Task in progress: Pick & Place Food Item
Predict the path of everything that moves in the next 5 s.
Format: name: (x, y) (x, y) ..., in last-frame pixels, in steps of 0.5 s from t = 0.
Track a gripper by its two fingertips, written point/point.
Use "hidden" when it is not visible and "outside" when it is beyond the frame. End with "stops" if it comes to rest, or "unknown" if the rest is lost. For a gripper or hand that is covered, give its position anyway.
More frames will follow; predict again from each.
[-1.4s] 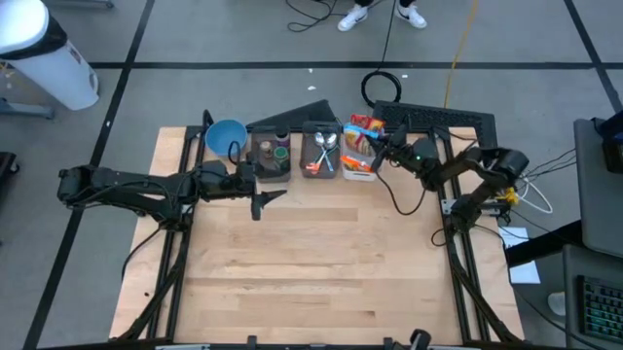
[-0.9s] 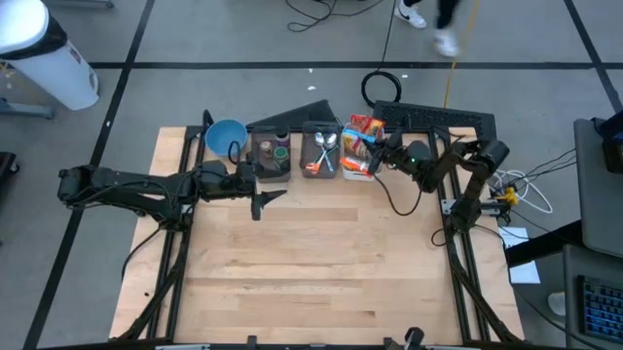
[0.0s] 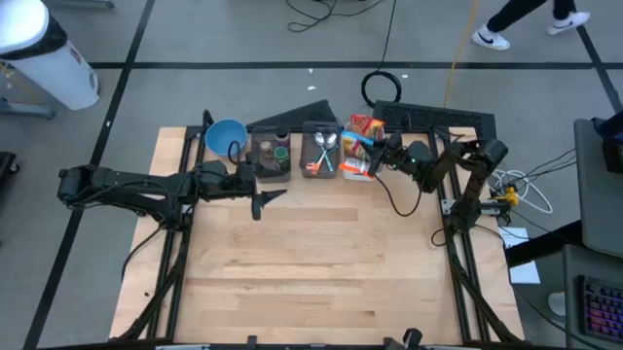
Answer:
robot's left gripper: (285, 174)/(288, 191) (284, 174)/(287, 191) (259, 165)/(261, 176) (252, 174)/(252, 175) (246, 179)/(246, 180) (245, 182)/(245, 182) (242, 185)/(242, 186) (245, 192)/(245, 194) stops
robot's right gripper: (360, 142)/(362, 140) (361, 140)/(366, 131) (376, 143)/(377, 140) (385, 162)/(385, 162) (390, 176)/(390, 176) (388, 187)/(388, 187) (389, 191)/(389, 191) (388, 192)/(388, 192) (388, 194)/(388, 194) (393, 198)/(393, 198) (393, 198)/(393, 198)

